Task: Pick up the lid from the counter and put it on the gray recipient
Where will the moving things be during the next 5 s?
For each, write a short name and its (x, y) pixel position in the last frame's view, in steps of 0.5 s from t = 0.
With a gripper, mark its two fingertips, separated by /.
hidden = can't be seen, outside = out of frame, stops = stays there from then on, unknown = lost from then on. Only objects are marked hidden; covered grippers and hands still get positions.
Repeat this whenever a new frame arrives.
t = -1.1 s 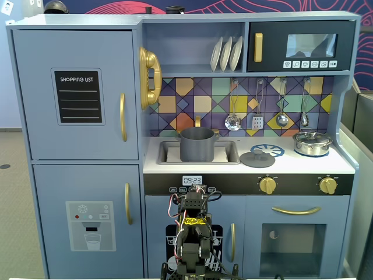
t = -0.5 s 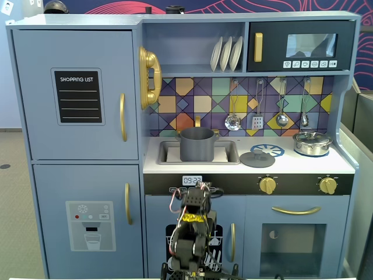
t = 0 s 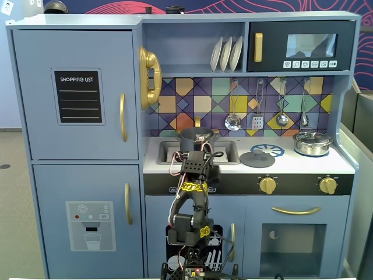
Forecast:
gray round lid: (257, 159) (257, 159) (257, 159) (257, 159) (258, 159) (259, 158) (247, 150) (225, 137) (204, 124) (199, 124) (199, 127)
black robot gripper: (205, 163)/(210, 163) (242, 156)/(254, 153) (247, 157)/(259, 155) (251, 157)/(263, 157) (254, 156)/(263, 156) (256, 154)/(263, 154) (244, 146)/(250, 146) (223, 133)/(229, 133) (201, 120)/(207, 120) (196, 120)/(202, 120) (195, 123)/(202, 123)

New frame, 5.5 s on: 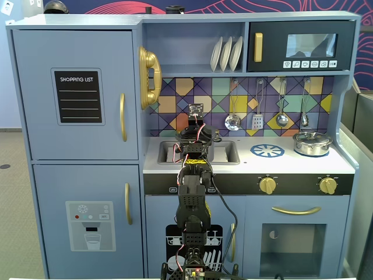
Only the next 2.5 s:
black robot gripper: (195, 125)/(201, 125) (194, 125)/(204, 125) (193, 129)/(204, 129) (189, 163)/(199, 163) (193, 211)/(198, 211) (196, 209)/(201, 209)

